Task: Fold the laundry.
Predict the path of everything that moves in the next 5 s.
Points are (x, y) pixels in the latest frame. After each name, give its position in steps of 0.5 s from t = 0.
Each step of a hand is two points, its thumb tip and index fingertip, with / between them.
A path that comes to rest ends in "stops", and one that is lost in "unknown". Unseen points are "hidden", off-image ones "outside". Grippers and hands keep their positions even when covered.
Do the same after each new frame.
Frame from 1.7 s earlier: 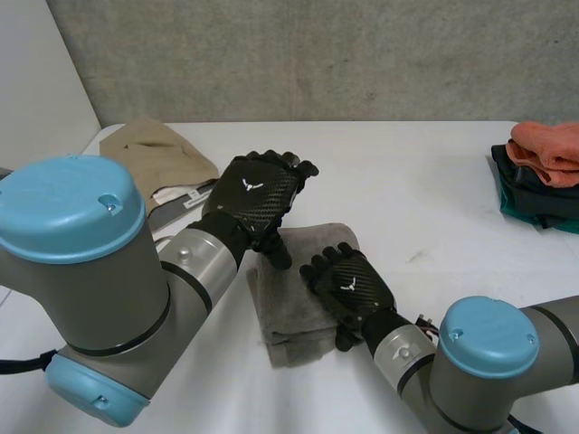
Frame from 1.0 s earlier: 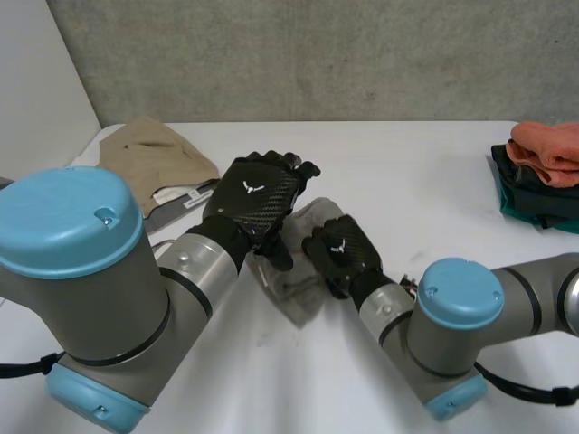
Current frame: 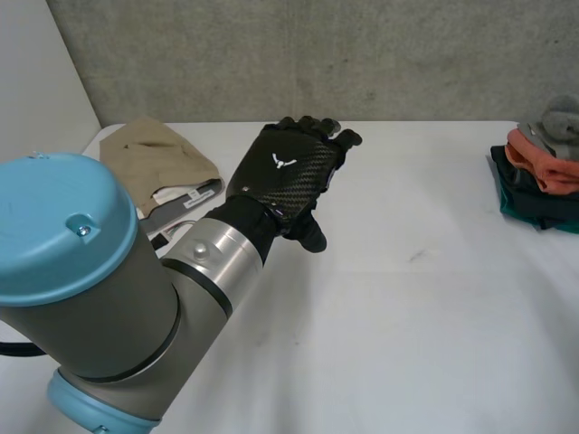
khaki shorts: (139, 186) (139, 186) (139, 186) (139, 186) (139, 185) (141, 182) (218, 197) (282, 232) (291, 239) (293, 229) (295, 243)
left robot hand: (320, 248)/(359, 141) (309, 208)/(350, 86) (262, 178)/(299, 59) (107, 194)/(118, 132) (91, 212)/(100, 170) (82, 216)/(90, 191) (273, 199)/(283, 156) (319, 230)/(345, 138) (244, 285)/(262, 221) (217, 233)/(229, 191) (214, 191)/(222, 163)
right robot hand: outside outside outside (427, 261)/(386, 171) (430, 290)/(386, 206) (432, 315)/(387, 234) (469, 296)/(436, 213) (486, 280)/(462, 192) (432, 315)/(392, 245) (435, 248)/(400, 198) (448, 175)/(424, 142)

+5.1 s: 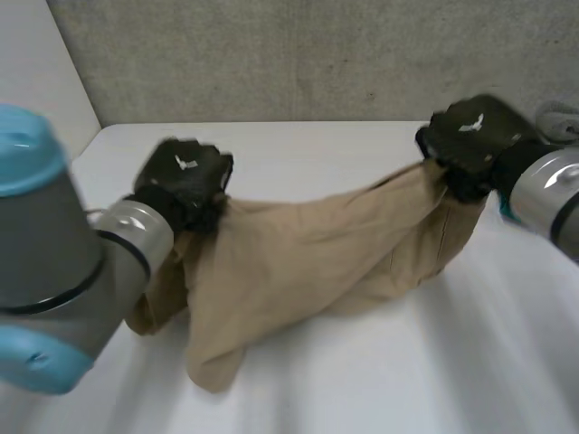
khaki shorts: (297, 267) (285, 291) (289, 291) (312, 210) (327, 118) (317, 90) (321, 222) (330, 325) (327, 325) (322, 320) (318, 314)
left robot hand: (220, 212)/(227, 185) (213, 268)/(233, 210) (220, 299)/(235, 267) (157, 134)/(163, 107) outside (207, 80)/(218, 47) (207, 281)/(224, 255) (216, 396)/(271, 312) (285, 278)/(317, 242) (271, 244)/(287, 223) (214, 260)/(236, 201)
right robot hand: (445, 179)/(422, 146) (423, 265)/(397, 235) (426, 276)/(399, 243) (496, 143)/(466, 108) outside (417, 85)/(401, 48) (431, 269)/(405, 242) (460, 381)/(431, 356) (445, 380)/(415, 353) (439, 378)/(409, 351) (439, 369)/(409, 342)

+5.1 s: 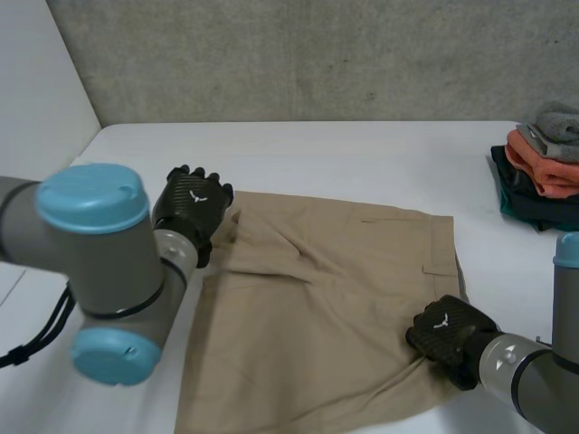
khaki shorts: (317, 314) (320, 303) (326, 298) (323, 300) (323, 298) (324, 336) (324, 277) (324, 218) (312, 221) (314, 305) (307, 323)
left robot hand: (204, 262)/(230, 192) (210, 418)/(242, 339) (214, 403)/(238, 353) (200, 409)/(233, 325) (209, 420)/(235, 366) (185, 432)/(195, 427) (197, 347)/(209, 327) (208, 260)/(222, 227) (203, 290)/(221, 252) (201, 374)/(248, 290) (266, 277)/(312, 229)
right robot hand: (439, 367)/(409, 339) (435, 335)/(412, 303) (444, 318)/(424, 286) (453, 321)/(430, 288) (453, 314)/(434, 281) (493, 407)/(460, 373) (464, 319)/(435, 285) (435, 232)/(410, 197) (424, 242)/(398, 210) (448, 365)/(416, 337) (437, 376)/(403, 345)

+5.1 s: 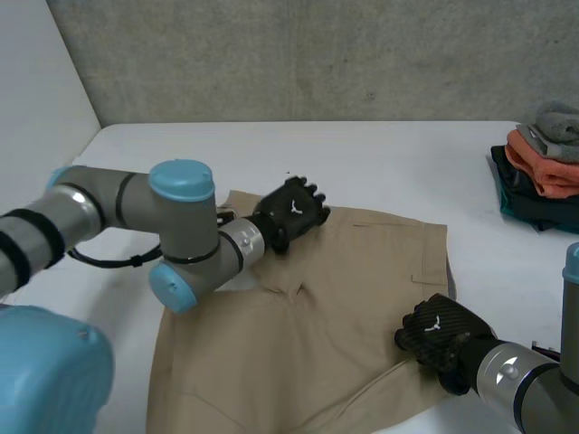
khaki shorts: (305, 324) (300, 316) (297, 315) (297, 311) (302, 304) (310, 310) (320, 316) (332, 281) (346, 262) (356, 269) (336, 275)
left robot hand: (282, 250)/(327, 213) (234, 231)/(260, 198) (203, 251)/(224, 188) (188, 276)/(211, 231) (177, 347)/(210, 282) (195, 432)/(221, 384) (210, 398)/(234, 346) (227, 309)/(251, 236) (232, 256)/(255, 166) (227, 263)/(250, 169) (259, 295)/(279, 210)
right robot hand: (433, 373)/(399, 341) (432, 367)/(400, 336) (432, 369)/(400, 337) (441, 360)/(409, 328) (450, 347)/(417, 314) (463, 359)/(430, 326) (474, 380)/(440, 339) (461, 345)/(427, 282) (462, 293)/(432, 230) (465, 239)/(442, 200) (408, 282)/(379, 223)

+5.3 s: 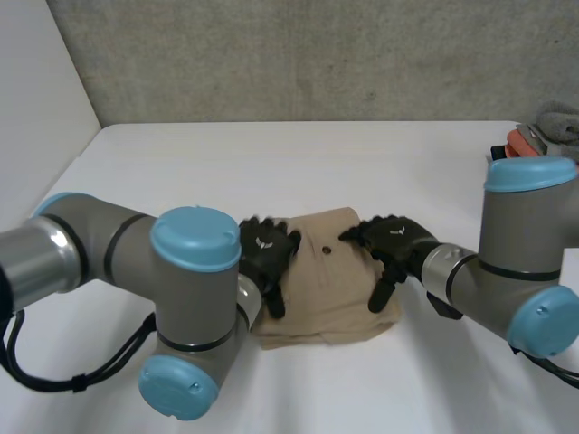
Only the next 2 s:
khaki shorts: (324, 279) (316, 280) (332, 244) (385, 154) (416, 99)
left robot hand: (279, 315)/(297, 234) (278, 290)/(310, 199) (278, 270)/(318, 172) (279, 258)/(321, 156) (280, 250)/(322, 146)
right robot hand: (374, 308)/(341, 237) (357, 333)/(316, 256) (363, 298)/(324, 224) (403, 174)/(382, 117) (427, 100)/(417, 52)

